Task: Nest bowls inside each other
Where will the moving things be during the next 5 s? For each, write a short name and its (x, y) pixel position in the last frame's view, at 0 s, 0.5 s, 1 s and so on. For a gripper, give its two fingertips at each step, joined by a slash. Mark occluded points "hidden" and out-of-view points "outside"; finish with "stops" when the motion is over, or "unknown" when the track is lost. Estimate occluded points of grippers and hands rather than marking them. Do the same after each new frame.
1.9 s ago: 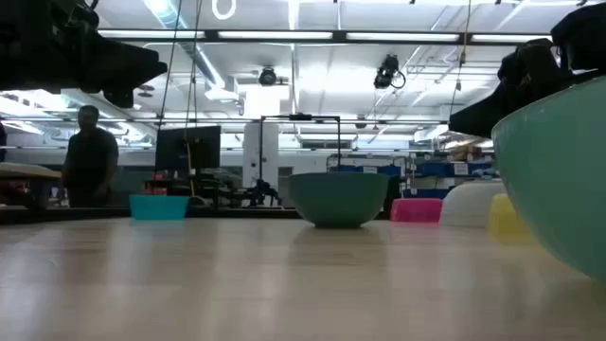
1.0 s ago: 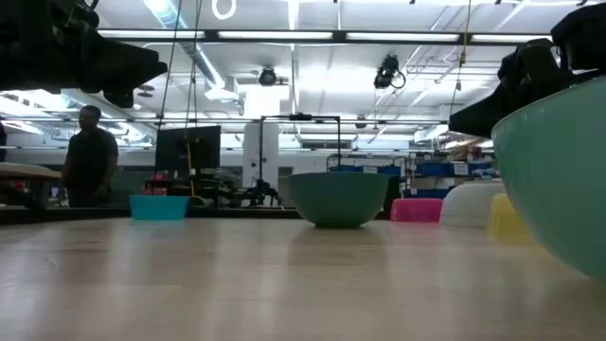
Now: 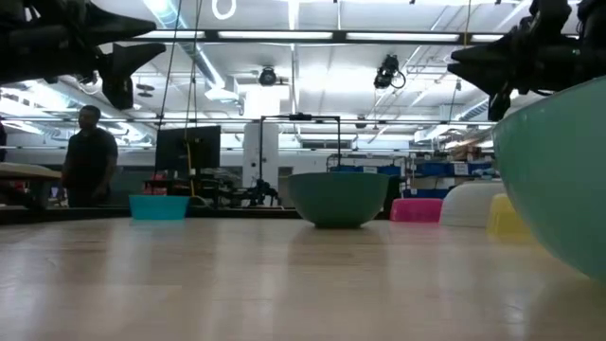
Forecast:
robot's left gripper: (164, 46)/(155, 27) (165, 41)/(156, 21) (166, 42)/(157, 23) (167, 45)/(158, 26) (165, 42)/(155, 22) (166, 53)/(157, 34) (167, 60)/(158, 43) (171, 83)/(170, 72) (161, 59)/(159, 48) (153, 41)/(148, 27) (150, 46)/(144, 33)
robot's right gripper: (450, 58)/(448, 67) (454, 48)/(450, 58) (453, 52)/(449, 62) (450, 59)/(447, 68) (448, 82)/(445, 91) (416, 73)/(411, 88) (316, 18)/(307, 46) outside/(132, 8) outside outside outside

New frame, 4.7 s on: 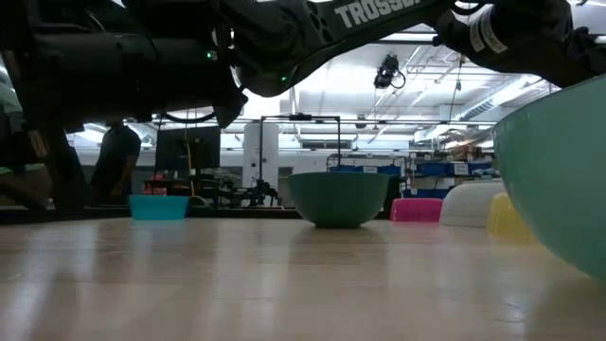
robot's left gripper: (153, 40)/(148, 27) (144, 57)/(138, 42) (144, 56)/(138, 42) (144, 56)/(138, 42) (145, 55)/(138, 41) (145, 55)/(138, 41) (145, 55)/(138, 41) (145, 55)/(138, 41) (142, 54)/(134, 38) (96, 58)/(79, 31) (86, 57)/(66, 29)
robot's right gripper: outside outside outside outside outside outside outside outside outside (106, 112)/(106, 112) (189, 94)/(189, 94)

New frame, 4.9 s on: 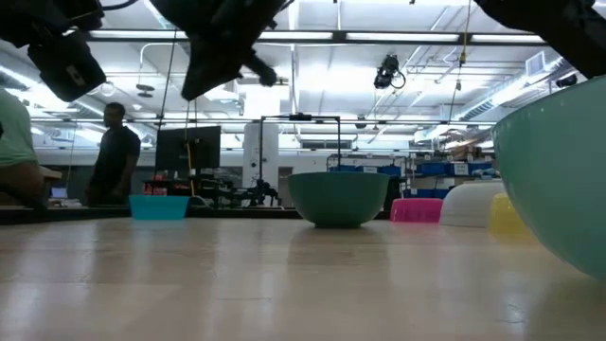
light green translucent bowl: (572, 178) (572, 178) (572, 178) (572, 178) (572, 178) (572, 178) (568, 177) (520, 175) (378, 191) (308, 196) (283, 197)
robot's left gripper: (86, 57)/(66, 29) (94, 55)/(73, 28) (98, 47)/(77, 19) (96, 40)/(74, 12) (93, 38)/(69, 9) (91, 37)/(66, 8) (89, 29)/outside (90, 25)/outside (93, 25)/outside (90, 23)/outside (89, 25)/outside
robot's right gripper: (189, 98)/(189, 98) outside outside outside outside outside outside (527, 185)/(528, 186) (269, 192)/(269, 192) (259, 197)/(260, 197) (230, 182)/(265, 195)

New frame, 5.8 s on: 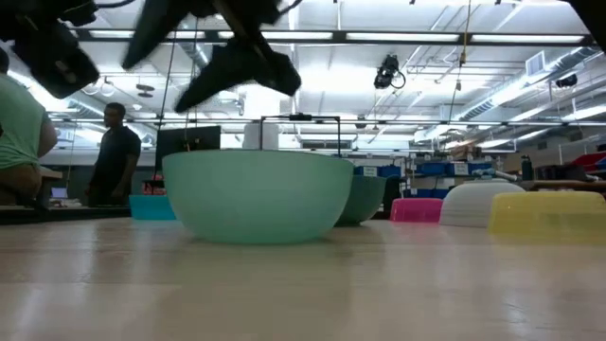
light green translucent bowl: (258, 195) (258, 195) (258, 195) (258, 195) (258, 195) (258, 195) (243, 195) (236, 194) stops
orange bowl: hidden hidden hidden hidden hidden (158, 90) (225, 121) (241, 162) (236, 176) stops
robot's left gripper: (55, 46)/(27, 12) outside outside outside outside (147, 88)/(147, 88) (228, 143)/(228, 142) (252, 80)/(253, 64) (197, 5)/outside outside outside
robot's right gripper: (130, 64)/(175, 104) (139, 30)/(176, 70) outside/(196, 22) outside/(196, 24) outside/(224, 19) outside outside (376, 2)/(393, 13) (350, 142)/(364, 139) (333, 162)/(348, 165) (470, 27)/(492, 49)

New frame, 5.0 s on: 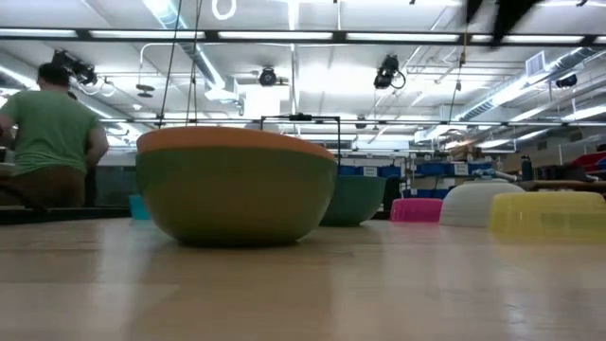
light green translucent bowl: (237, 194) (237, 194) (237, 194) (237, 194) (237, 194) (228, 192) (47, 180) (1, 172) (1, 170) (9, 185) (139, 192)
orange bowl: (236, 176) (236, 176) (236, 176) (236, 176) (236, 176) (228, 174) hidden hidden hidden (9, 182) (141, 184)
blue-gray bowl: hidden hidden hidden hidden (460, 112) (381, 110) (272, 91) (253, 63) (282, 25) (312, 9) (327, 6)
robot's left gripper: outside outside outside outside outside (153, 8)/outside (147, 14)/outside (4, 71)/outside outside outside (230, 154)/(231, 151)
robot's right gripper: (470, 27)/(492, 49) outside outside outside (553, 145)/(553, 145) (322, 54)/(322, 54) (208, 53)/(208, 53) (210, 18)/(210, 18) (251, 4)/(251, 4) outside outside

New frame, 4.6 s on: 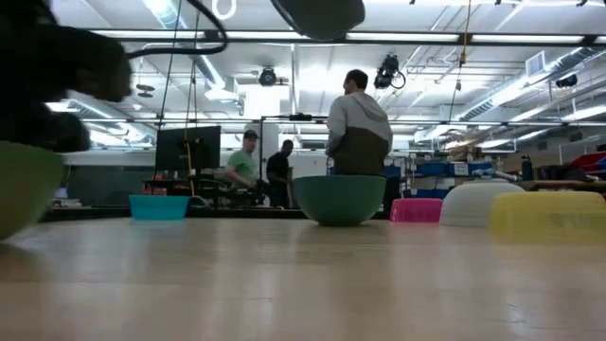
light green translucent bowl: (11, 189) (171, 192) (180, 192) (185, 192) (234, 194) (295, 196) (308, 197) stops
orange bowl: (9, 182) (174, 185) (183, 185) (187, 186) (236, 186) (296, 187) (308, 188) stops
blue-gray bowl: (317, 8) (329, 6) (308, 7) (288, 8) (301, 9) (340, 40) (317, 102) (301, 143) (299, 169) stops
dark green bowl: (340, 200) (340, 200) (340, 200) (340, 200) (340, 200) hidden hidden hidden hidden hidden (355, 200)
robot's left gripper: (8, 202)/outside (254, 143)/(255, 141) (163, 106)/(162, 103) (62, 148)/(56, 143) (126, 184)/(123, 181) (216, 170)/(217, 168) (207, 112)/(208, 109) (190, 98)/(191, 95) (199, 110)/(200, 107) (192, 92)/(193, 89) (184, 67)/(185, 63)
robot's right gripper: outside outside outside outside outside outside (273, 76)/(273, 76) (256, 85)/(278, 104) (301, 109)/(320, 117) (318, 158)/(333, 162) (338, 198)/(348, 200)

